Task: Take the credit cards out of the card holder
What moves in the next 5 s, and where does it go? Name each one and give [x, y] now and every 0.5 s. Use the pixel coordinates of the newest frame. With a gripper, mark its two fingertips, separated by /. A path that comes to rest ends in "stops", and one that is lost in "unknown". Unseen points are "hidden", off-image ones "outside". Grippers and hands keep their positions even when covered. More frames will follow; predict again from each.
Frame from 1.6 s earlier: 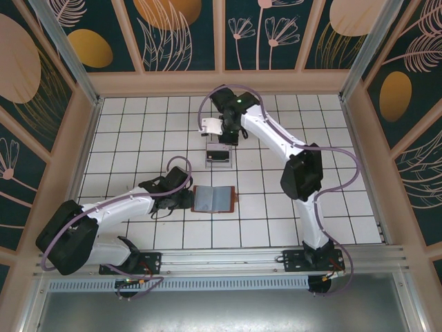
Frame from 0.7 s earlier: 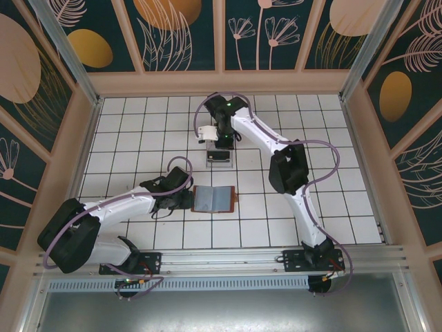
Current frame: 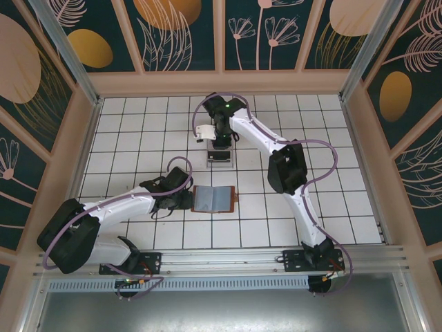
robot's left gripper: [182, 196]/[190, 196] [182, 196]/[190, 196] [182, 196]/[191, 196] [182, 196]/[191, 196] [188, 197]/[196, 196] [194, 195]/[202, 194] [179, 187]/[188, 185] [168, 183]/[177, 181] stops
robot's right gripper: [214, 150]/[214, 146] [213, 155]/[213, 145] [212, 150]/[212, 140] [210, 142]/[211, 132] [210, 141]/[215, 135] [217, 159]/[221, 158] [206, 180]/[211, 182] [190, 197]/[197, 198] [189, 202]/[196, 203] [193, 203]/[200, 205] [198, 204]/[206, 205]

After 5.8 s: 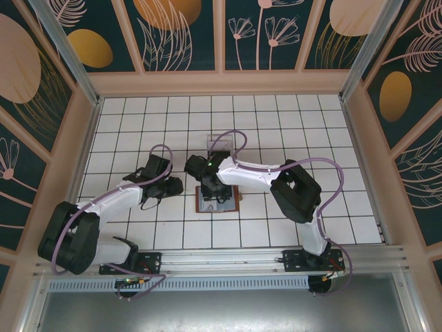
robot's left gripper: [171, 184]/[179, 183] [174, 185]/[182, 183] [180, 185]/[187, 184] [191, 188]/[198, 187] [192, 189]/[198, 188] [196, 189]/[201, 188] [199, 191]/[201, 190] [201, 194]/[202, 194] stops
robot's right gripper: [208, 203]/[219, 203] [216, 202]/[227, 202] [228, 202]/[238, 202] [234, 204]/[244, 205] [231, 197]/[242, 198] [216, 187]/[226, 188] [205, 193]/[210, 195] [206, 199]/[210, 200] stops

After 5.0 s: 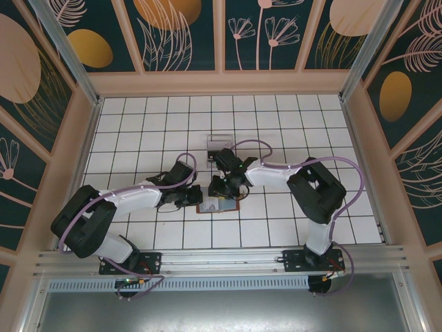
robot's right gripper: [208, 199]/[214, 201] [210, 198]/[216, 200] [212, 200]/[216, 202] [212, 201]/[215, 202] [213, 201]/[215, 202] [215, 202]/[215, 202] [217, 202]/[218, 202] stops

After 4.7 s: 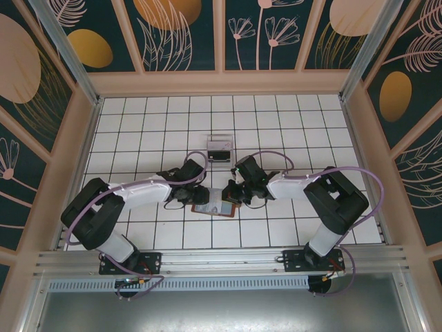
brown card holder: [214, 202] [214, 202] [215, 202] [217, 203] [219, 208] [218, 211] [214, 210] [210, 210] stops
white credit card: [215, 201] [217, 201] [220, 199] [224, 191] [228, 174] hidden hidden hidden hidden [222, 137] [222, 137]
robot's left gripper: [197, 194]/[206, 194] [198, 193]/[204, 193] [200, 192]/[204, 192] [202, 194]/[207, 194] [203, 200]/[208, 200] [201, 202]/[208, 201] [197, 202]/[206, 201] stops
robot's right gripper: [219, 203]/[219, 203] [221, 204]/[221, 204] [225, 202]/[225, 202] [226, 193]/[226, 193] [229, 176]/[229, 176] [227, 156]/[227, 156] [223, 145]/[223, 144] [217, 135]/[217, 135] [217, 137]/[217, 137] [217, 139]/[217, 139] [217, 142]/[217, 139]

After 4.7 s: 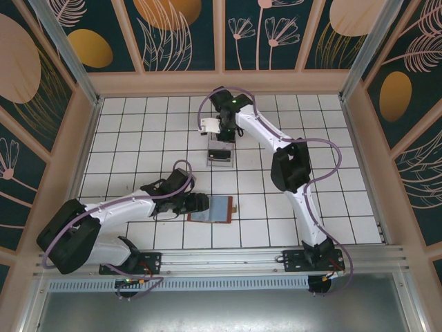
robot's right gripper: [217, 140]/[217, 140] [217, 140]/[217, 136] [216, 141]/[217, 134] [216, 144]/[216, 136] [216, 143]/[216, 136] [216, 143]/[216, 135] [214, 146]/[215, 138] [216, 150]/[216, 142] [217, 145]/[217, 138] [217, 140]/[217, 132] [216, 132]/[217, 124]

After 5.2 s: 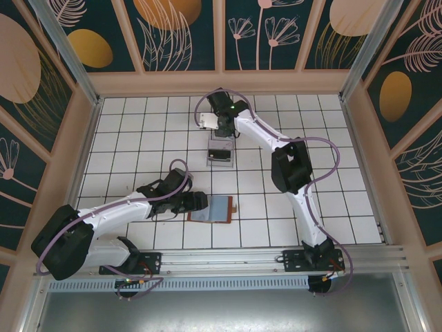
robot's left gripper: [192, 201]/[206, 198] [192, 201]/[206, 198] [191, 197]/[205, 194] [185, 204]/[200, 201] [193, 209]/[206, 206] [187, 204]/[201, 202] [169, 193]/[183, 188] [167, 189]/[181, 184] [167, 189]/[182, 184] [167, 190]/[182, 185] [169, 192]/[184, 187]
robot's right gripper: [217, 134]/[218, 126] [217, 136]/[218, 128] [216, 123]/[218, 115] [212, 140]/[218, 135] [211, 145]/[216, 144] [207, 172]/[212, 172] [198, 200]/[202, 201] [192, 210]/[197, 211] [192, 214]/[197, 215] [197, 214]/[203, 214] [197, 213]/[204, 213]

